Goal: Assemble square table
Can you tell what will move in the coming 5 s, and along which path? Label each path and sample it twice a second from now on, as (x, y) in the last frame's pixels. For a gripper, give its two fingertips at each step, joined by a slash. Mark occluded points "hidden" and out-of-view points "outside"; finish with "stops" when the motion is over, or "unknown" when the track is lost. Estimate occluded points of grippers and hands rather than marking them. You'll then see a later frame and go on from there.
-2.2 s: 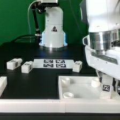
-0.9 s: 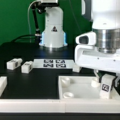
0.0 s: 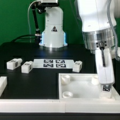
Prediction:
gripper: (107, 82)/(108, 86) (108, 80)/(108, 88) (113, 66)/(114, 74) (112, 67)/(114, 76) (96, 63)/(104, 70) (95, 64)/(108, 69) (77, 66)/(95, 67) (75, 66)/(92, 66) (71, 61)/(86, 63) (70, 62)/(85, 64) (69, 63)/(85, 64)

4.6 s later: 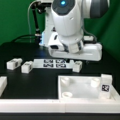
white table leg: (77, 67) (77, 67) (77, 67) (77, 67) (78, 67) (76, 60) (73, 54) (69, 57) (66, 60) (65, 62) (63, 64)
gripper: (70, 62)/(85, 63) (70, 63)/(85, 64) (71, 67)/(85, 68) (73, 67)/(82, 68) (75, 68)/(81, 68) (72, 62)/(79, 62) (71, 54)/(79, 54) (63, 56)/(71, 55) (62, 57)/(70, 57) (58, 51)/(68, 51) (57, 55)/(67, 55)

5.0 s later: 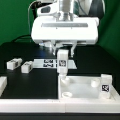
white table leg: (63, 64) (66, 72) (65, 79) (67, 80) (68, 82) stops
gripper: (57, 55)/(67, 55) (61, 64)/(71, 65) (61, 71)/(71, 71) (63, 72)/(73, 72) (64, 75)/(74, 75) (63, 75)/(73, 76) (57, 75)/(79, 76) (57, 76)/(79, 77) (61, 78)/(83, 78) (58, 79)/(80, 79) (64, 79)/(74, 80)

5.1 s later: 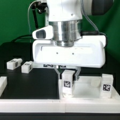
gripper: (64, 79)/(74, 80) (64, 79)/(70, 81) (71, 79)/(71, 82) (66, 78)/(76, 83) (63, 79)/(81, 83) (60, 80)/(82, 82) (66, 79)/(73, 82) (71, 79)/(72, 83) (69, 78)/(78, 84) (62, 80)/(80, 84) (55, 81)/(78, 81)

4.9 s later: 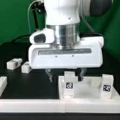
gripper: (56, 81)/(78, 81) (62, 81)/(72, 81) (65, 80)/(72, 83) (71, 81)/(71, 84) (68, 78)/(77, 86) (63, 80)/(80, 85) (63, 81)/(81, 82) (67, 81)/(75, 83) (68, 80)/(70, 84) (67, 81)/(74, 87) (62, 82)/(80, 86)

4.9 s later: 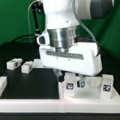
gripper: (63, 82)/(79, 86) (59, 83)/(81, 83) (65, 83)/(74, 84) (68, 82)/(72, 86) (69, 83)/(70, 87) (59, 82)/(77, 86) (60, 83)/(82, 83) (66, 83)/(75, 84) (70, 83)/(72, 87) (70, 83)/(72, 88) (64, 83)/(79, 89)

